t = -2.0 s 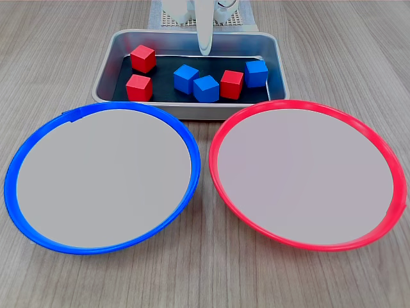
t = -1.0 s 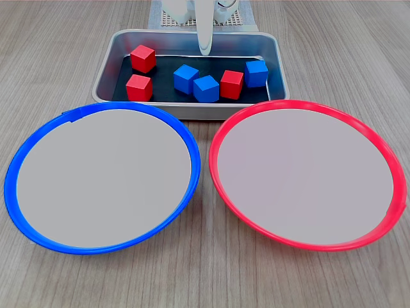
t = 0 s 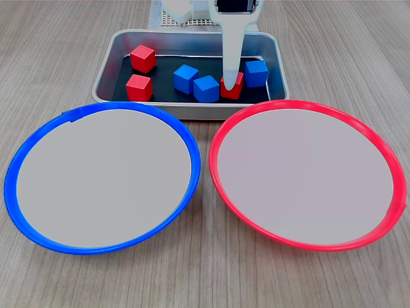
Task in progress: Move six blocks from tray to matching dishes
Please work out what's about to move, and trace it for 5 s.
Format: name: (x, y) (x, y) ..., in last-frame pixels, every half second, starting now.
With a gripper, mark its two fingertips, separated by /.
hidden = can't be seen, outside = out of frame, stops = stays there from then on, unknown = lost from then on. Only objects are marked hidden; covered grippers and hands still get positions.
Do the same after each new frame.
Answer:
red cube: (232, 85) (286, 76) (303, 137) (299, 201) stops
blue cube: (256, 74) (256, 74) (256, 74) (256, 74) (255, 70) (251, 61) (174, 109) (93, 181) (78, 196) stops
blue cube: (206, 89) (206, 89) (206, 89) (206, 89) (206, 89) (206, 89) (206, 89) (206, 89) (206, 89) (206, 89) (169, 98)
white robot gripper: (229, 89)/(231, 67) (287, 78)/(278, 64) (297, 81)/(287, 73) (273, 79)/(261, 65) (255, 66)/(240, 43) (253, 71)/(244, 49) (161, 123)/(176, 100) (151, 101)/(160, 90) (205, 86)/(191, 66) (221, 98)/(201, 74) (179, 112)/(173, 89)

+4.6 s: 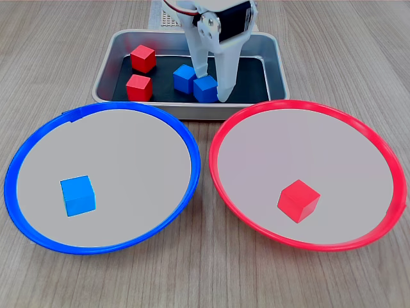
blue cube: (206, 89) (160, 100) (118, 160) (105, 213) (106, 212) stops
blue cube: (185, 79) (184, 78) (184, 78) (184, 78) (184, 78) (168, 95) (141, 124) (127, 148) (134, 166) (136, 170) (136, 170)
red cube: (139, 89) hidden hidden hidden (139, 89) (139, 89) (139, 89) (139, 89) (139, 89) (139, 89) (139, 79)
white robot gripper: (222, 101)/(202, 78) (169, 115)/(166, 92) (136, 131)/(143, 109) (166, 92)/(172, 81) (179, 70)/(195, 54) (150, 104)/(176, 78) (123, 132)/(150, 107) (113, 120)/(134, 101) (128, 49)/(135, 41) (134, 84)/(143, 60) (136, 90)/(143, 67)

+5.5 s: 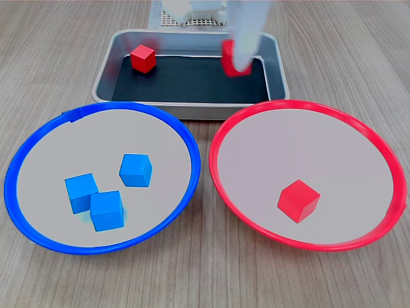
red cube: (299, 201) (292, 203) (286, 205) stops
red cube: (237, 58) (304, 153) (304, 186) (304, 186) (303, 186) (301, 186) stops
red cube: (143, 59) (143, 59) (143, 59) (143, 59) (164, 73) (229, 116) (293, 159) (324, 178) stops
white robot gripper: (240, 71)/(240, 55) (284, 106)/(276, 91) (202, 55)/(199, 49) (151, 41)/(141, 35) (163, 64)/(144, 55) (204, 80)/(187, 74) (244, 95)/(230, 93) (196, 46)/(197, 50) (206, 44)/(207, 51) (206, 49)/(208, 54) (206, 49)/(208, 54)

